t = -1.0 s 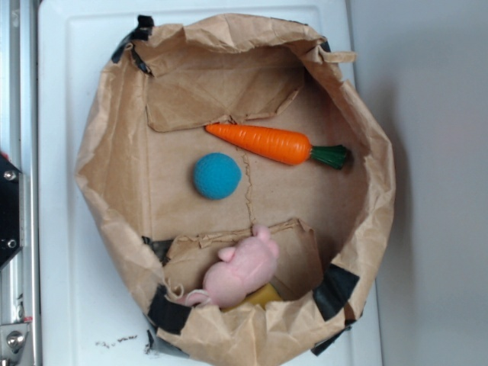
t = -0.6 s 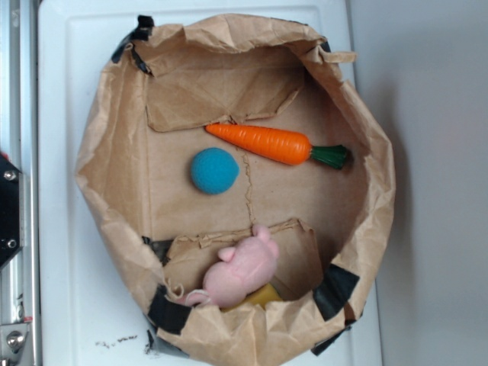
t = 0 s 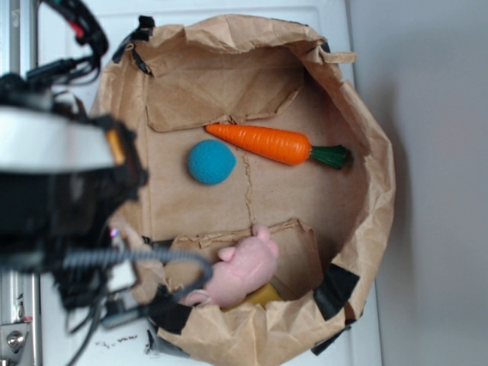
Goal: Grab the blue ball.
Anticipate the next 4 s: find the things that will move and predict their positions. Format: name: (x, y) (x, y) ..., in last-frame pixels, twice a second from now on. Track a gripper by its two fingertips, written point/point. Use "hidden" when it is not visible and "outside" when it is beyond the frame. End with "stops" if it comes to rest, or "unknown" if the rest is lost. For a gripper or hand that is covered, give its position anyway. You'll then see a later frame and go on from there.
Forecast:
robot's right gripper: (78, 158)/(111, 270) (87, 143)/(128, 246) (118, 135)/(165, 221) (165, 121)/(215, 190) (200, 121)/(247, 178) (208, 129)/(253, 185) (189, 158)/(227, 217) (200, 167)/(231, 209) (209, 173)/(229, 201)

